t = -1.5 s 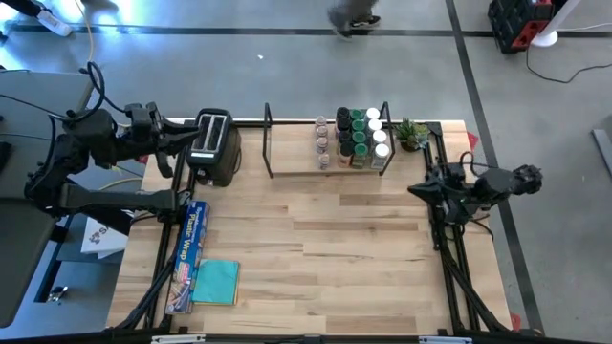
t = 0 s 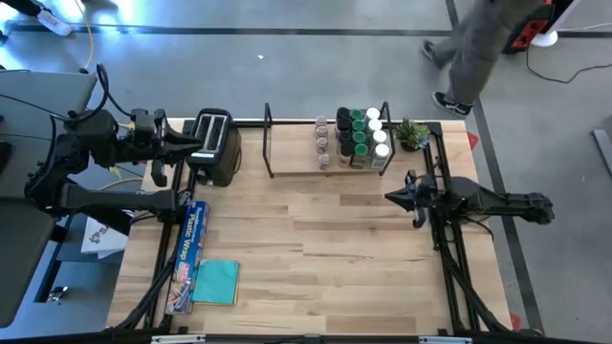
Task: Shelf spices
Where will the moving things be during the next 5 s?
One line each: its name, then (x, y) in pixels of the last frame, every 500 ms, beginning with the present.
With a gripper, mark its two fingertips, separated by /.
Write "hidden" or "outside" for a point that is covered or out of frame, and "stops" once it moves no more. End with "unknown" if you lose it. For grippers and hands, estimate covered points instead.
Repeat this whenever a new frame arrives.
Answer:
robot's left gripper: (204, 139)/(205, 143) (233, 146)/(234, 151) (246, 159)/(247, 163) (224, 167)/(224, 171) (233, 170)/(233, 174) (242, 181)/(242, 185) (241, 188)/(241, 192) (241, 201)/(240, 205) stops
robot's right gripper: (385, 194)/(385, 194) (383, 198)/(383, 198) (383, 198)/(383, 198) (383, 198)/(383, 198) (383, 198)/(383, 198) (383, 198)/(383, 198) (384, 199)/(384, 199) (389, 218)/(389, 218) stops

